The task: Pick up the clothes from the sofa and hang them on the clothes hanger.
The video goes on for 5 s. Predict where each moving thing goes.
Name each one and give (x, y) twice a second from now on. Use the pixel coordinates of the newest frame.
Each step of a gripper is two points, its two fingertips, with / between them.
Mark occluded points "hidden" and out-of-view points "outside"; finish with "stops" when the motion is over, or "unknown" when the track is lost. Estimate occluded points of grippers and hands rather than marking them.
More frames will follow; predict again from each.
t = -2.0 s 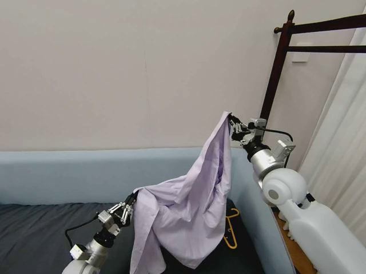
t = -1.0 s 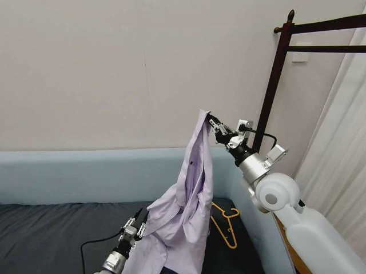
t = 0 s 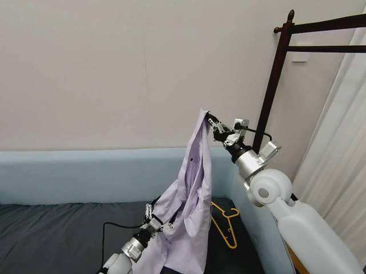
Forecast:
robot's left gripper: (160, 198)/(176, 212) (158, 193)/(175, 203) (142, 183)/(162, 190) (124, 194)/(144, 199) (161, 202)/(178, 216) (163, 196)/(179, 207) (170, 193)/(183, 201) (172, 198)/(175, 200) (173, 198)/(177, 201) (178, 195)/(191, 205) (171, 192)/(187, 203)

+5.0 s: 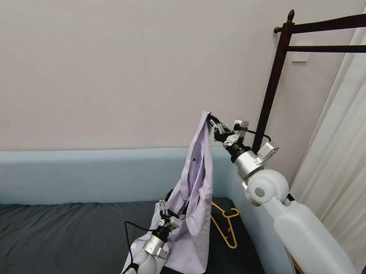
lavender shirt: (182, 212) (183, 212) (184, 213) (184, 212) (184, 210) (183, 207) (183, 207) (182, 207) (179, 184) (173, 178) (167, 202)
robot's left gripper: (171, 192)/(187, 203) (167, 183)/(186, 193) (178, 171)/(198, 180) (168, 170)/(187, 178) (153, 173)/(173, 179) (149, 181)/(169, 186) (153, 182)/(165, 185) (161, 184)/(162, 184) (152, 142)/(152, 142) (121, 101)/(121, 101) (124, 164)/(124, 164)
robot's right gripper: (210, 114)/(210, 114) (212, 115)/(212, 115) (210, 117)/(210, 117) (212, 116)/(212, 116) (212, 117)/(212, 117) (213, 118)/(213, 118) (212, 118)/(212, 118) (213, 118)/(213, 118) (221, 116)/(221, 116) (233, 96)/(233, 96) (208, 167)/(207, 167)

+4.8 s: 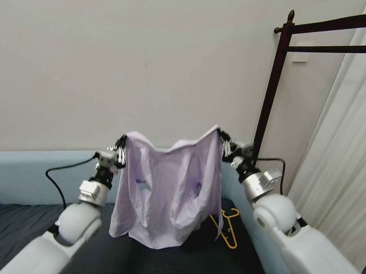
lavender shirt: (169, 191) (165, 219) (161, 224) (157, 223) stops
robot's left gripper: (124, 140)/(124, 140) (124, 178)/(124, 178) (114, 176)/(114, 176) (109, 174)/(109, 174) (102, 174)/(102, 174) (104, 173)/(104, 173) (103, 172)/(103, 172) (103, 172)/(103, 172) (104, 173)/(104, 173) stops
robot's right gripper: (219, 135)/(219, 135) (202, 182)/(201, 182) (232, 210)/(221, 211) (238, 222)/(222, 223) (238, 224)/(222, 223) (249, 236)/(231, 232) (251, 243)/(235, 238) (243, 242)/(229, 236) (222, 230)/(212, 226) (215, 222)/(208, 219) (245, 240)/(234, 237)

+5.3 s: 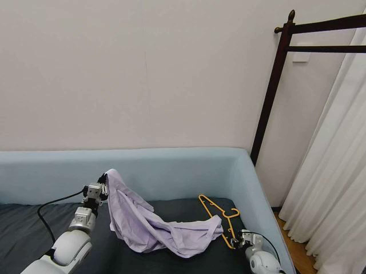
orange clothes hanger: (222, 220) (223, 219) (231, 207) (237, 209) (238, 216) (238, 216) (240, 215) (241, 215) (243, 210) (225, 189) (170, 219)
robot's right gripper: (238, 239)/(232, 237) (235, 242)/(234, 242) (245, 215)/(243, 215) (247, 206)/(247, 206) (255, 229)/(251, 231) (254, 220)/(244, 228) (257, 225)/(247, 235) (262, 229)/(258, 234) (259, 223)/(258, 223) (251, 205)/(250, 206) (209, 233)/(208, 234)

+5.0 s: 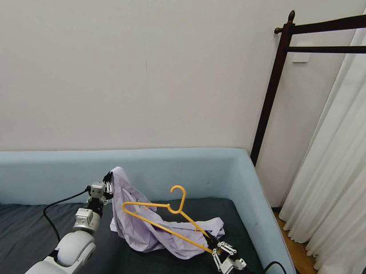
lavender shirt: (157, 223) (157, 222) (157, 221) (156, 215) (155, 205) (152, 196) (149, 197) (148, 204) (141, 216) (134, 228) (133, 229)
orange clothes hanger: (170, 219) (169, 217) (169, 216) (166, 204) (162, 185) (157, 170) (154, 173) (152, 178) (140, 192) (128, 207) (124, 203)
robot's left gripper: (111, 173)/(111, 173) (111, 173)/(111, 173) (115, 173)/(115, 173) (121, 177)/(121, 177) (140, 198)/(140, 198) (143, 188)/(143, 188) (133, 188)/(142, 191) (100, 158)/(118, 172) (117, 185)/(121, 210) (121, 196)/(121, 212) (118, 205)/(118, 208)
robot's right gripper: (209, 233)/(208, 234) (192, 250)/(191, 251) (192, 238)/(191, 238) (196, 234)/(195, 235) (190, 212)/(189, 212) (191, 187)/(190, 187) (192, 187)/(191, 188) (191, 194)/(190, 195) (179, 211)/(178, 212) (172, 214)/(171, 215) (171, 211)/(170, 212)

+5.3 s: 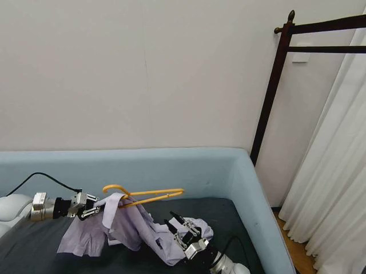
lavender shirt: (132, 229) (132, 237) (133, 241) (132, 239) (132, 237) (132, 236) (134, 228) (137, 221) (140, 213) (142, 202) (144, 197)
orange clothes hanger: (121, 200) (111, 211) (107, 216) (109, 211) (113, 206) (113, 206) (116, 210) (121, 214) (125, 218) (123, 183) (126, 167)
robot's left gripper: (114, 205)/(114, 205) (102, 221)/(102, 221) (99, 222)/(100, 223) (103, 217)/(103, 218) (106, 214)/(106, 214) (106, 214)/(106, 214) (113, 225)/(113, 225) (117, 232)/(117, 232) (115, 227)/(115, 227) (111, 198)/(111, 198) (116, 180)/(116, 180)
robot's right gripper: (173, 213)/(168, 219) (202, 212)/(190, 221) (188, 218)/(176, 229) (183, 220)/(171, 233) (189, 224)/(182, 231) (187, 227)/(187, 228) (192, 183)/(192, 183) (201, 155)/(201, 155) (198, 135)/(198, 135) (185, 172)/(185, 172) (182, 211)/(175, 221)

